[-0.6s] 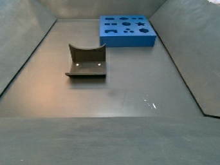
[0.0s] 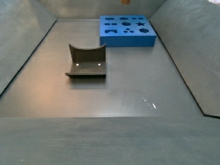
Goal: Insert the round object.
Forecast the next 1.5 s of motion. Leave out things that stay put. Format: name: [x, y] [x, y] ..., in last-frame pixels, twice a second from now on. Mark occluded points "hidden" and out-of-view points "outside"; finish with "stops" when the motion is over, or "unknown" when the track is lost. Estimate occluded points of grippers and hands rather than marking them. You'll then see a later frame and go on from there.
brown cylindrical peg: [126, 1] [127, 6] [128, 11] [128, 12]

